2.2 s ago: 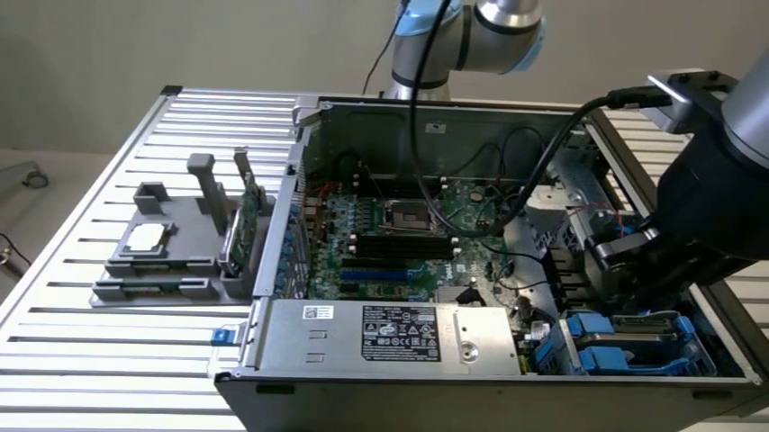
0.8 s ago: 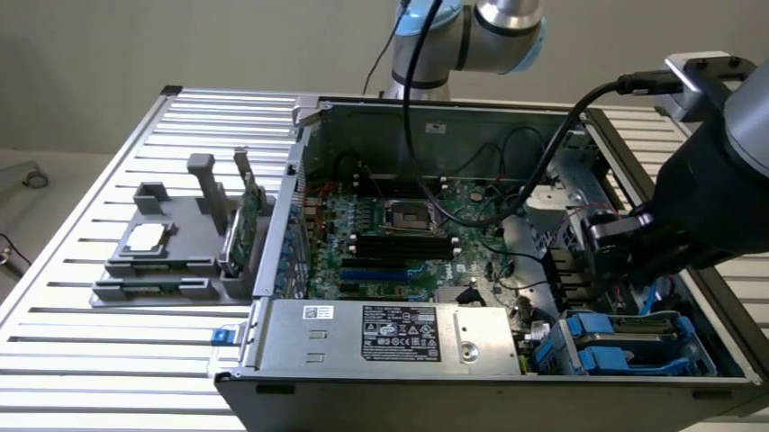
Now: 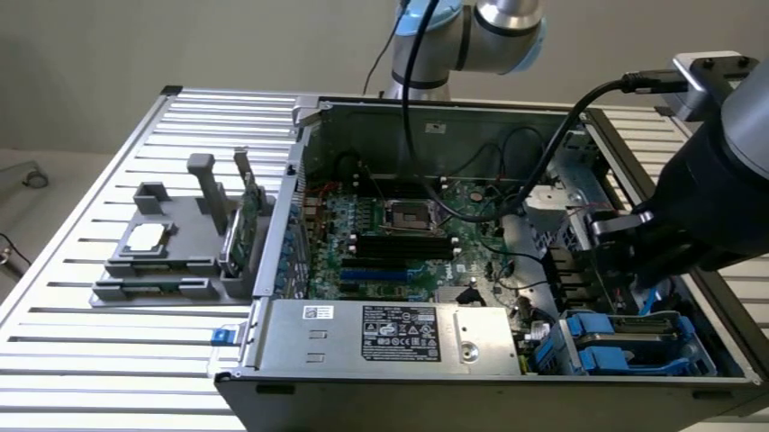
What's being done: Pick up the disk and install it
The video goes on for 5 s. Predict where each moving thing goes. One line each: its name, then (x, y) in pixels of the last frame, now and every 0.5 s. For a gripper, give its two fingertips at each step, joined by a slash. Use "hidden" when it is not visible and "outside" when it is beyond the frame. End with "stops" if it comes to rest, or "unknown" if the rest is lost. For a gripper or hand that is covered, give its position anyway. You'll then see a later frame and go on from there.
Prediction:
gripper: (640, 277)/(607, 278) (646, 278)/(612, 278) (652, 279)/(618, 278) (659, 281)/(623, 279) (665, 283)/(628, 279) (669, 287)/(632, 282) (669, 293)/(632, 286) (666, 292)/(629, 286) (664, 290)/(627, 283) (666, 289)/(629, 283) (671, 292)/(634, 287)

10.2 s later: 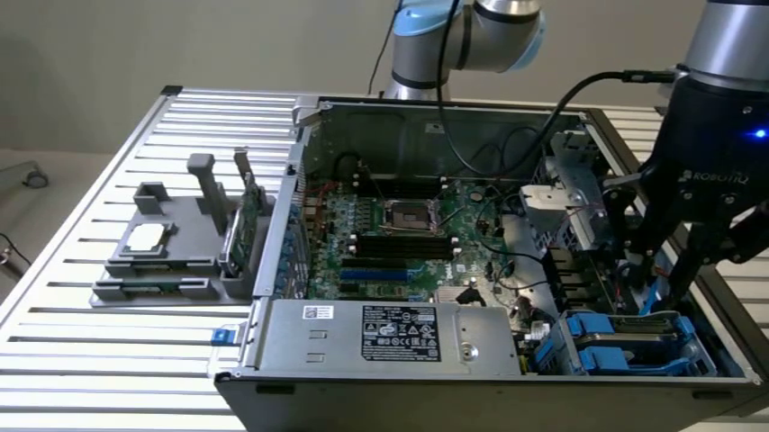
gripper: (673, 287)/(637, 282) (670, 289)/(634, 283) (665, 286)/(629, 280) (669, 281)/(634, 275) (667, 280)/(645, 276) (664, 279)/(655, 278) stops

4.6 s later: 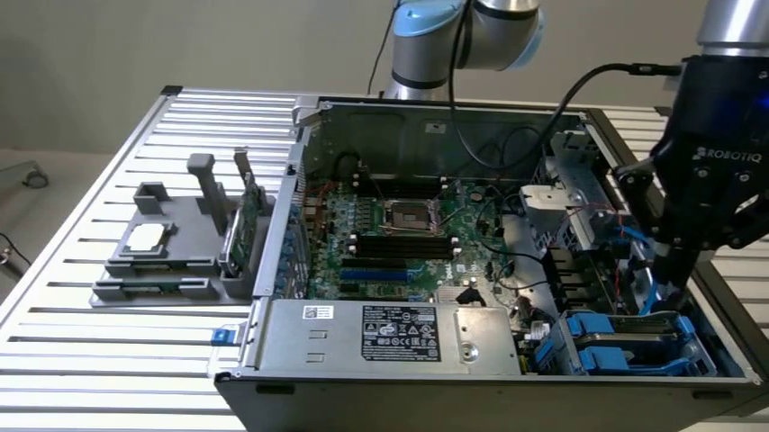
gripper: (671, 279)/(662, 278) (668, 279)/(659, 278) (666, 279)/(657, 277) (667, 277)/(658, 276) (668, 279)/(659, 277) (669, 283)/(659, 281) (667, 287)/(657, 285) (665, 292)/(656, 290) (665, 296)/(656, 294) (665, 301)/(655, 299) (667, 304)/(652, 301)

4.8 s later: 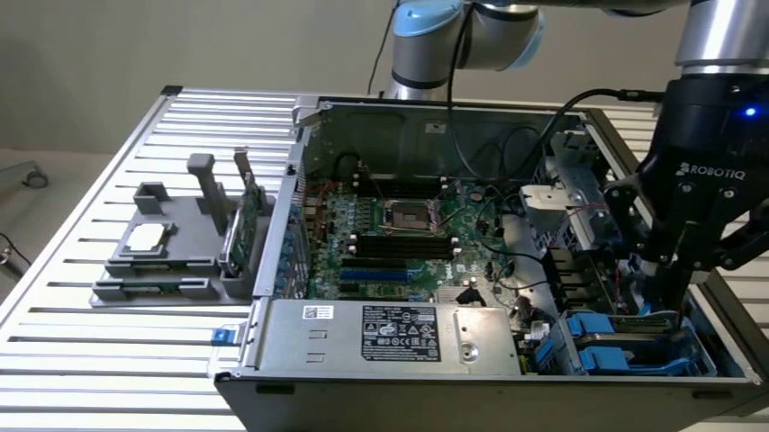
gripper: (665, 303)/(654, 301) (679, 306)/(642, 299) (687, 307)/(642, 298) (697, 309)/(652, 300) (707, 317)/(661, 308) (711, 325)/(665, 315) (705, 322)/(659, 312) (697, 318)/(653, 307) stops

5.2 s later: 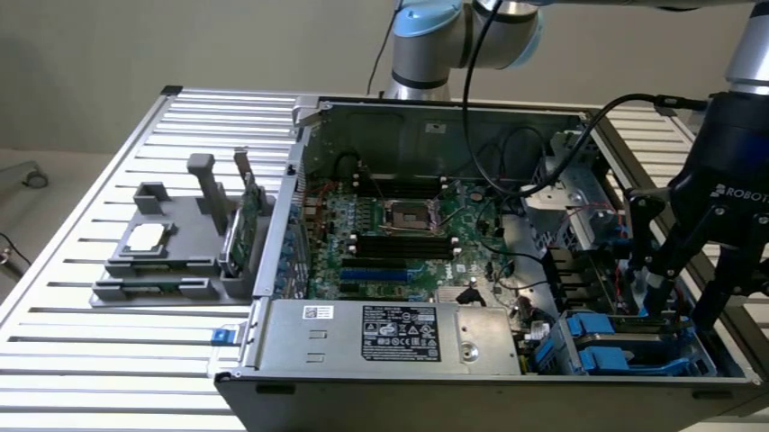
gripper: (697, 322)/(653, 310) (698, 324)/(654, 312) (697, 327)/(653, 314) (693, 327)/(648, 313) (689, 327)/(644, 311) (688, 328)/(644, 311) (687, 327)/(644, 310) (678, 318)/(637, 301) (677, 314)/(637, 296) (683, 312)/(643, 295) (692, 311)/(650, 293)

